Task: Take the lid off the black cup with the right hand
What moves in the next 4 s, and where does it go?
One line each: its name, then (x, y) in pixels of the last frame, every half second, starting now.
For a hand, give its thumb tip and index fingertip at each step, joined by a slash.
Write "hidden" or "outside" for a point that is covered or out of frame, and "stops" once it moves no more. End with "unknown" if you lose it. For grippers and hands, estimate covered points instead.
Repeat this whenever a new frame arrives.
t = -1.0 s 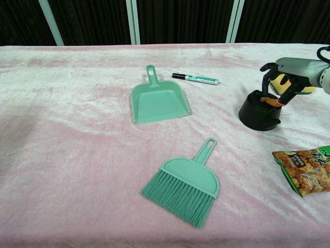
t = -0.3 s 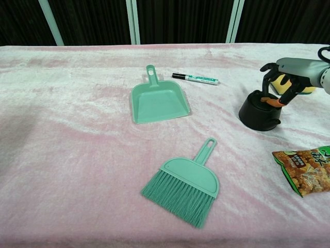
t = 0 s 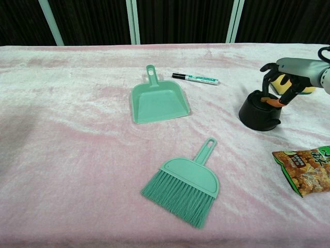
round black lid with wooden knob: (263, 102) (260, 101) (263, 80) (314, 74) (321, 84) (318, 98) (316, 104) stops
five-fingered robot hand: (268, 101)/(265, 97) (265, 99)/(262, 95) (268, 78)/(266, 72) (319, 71)/(317, 66) (326, 82)/(326, 78) (322, 97)/(320, 92) (320, 108)/(319, 99) outside outside

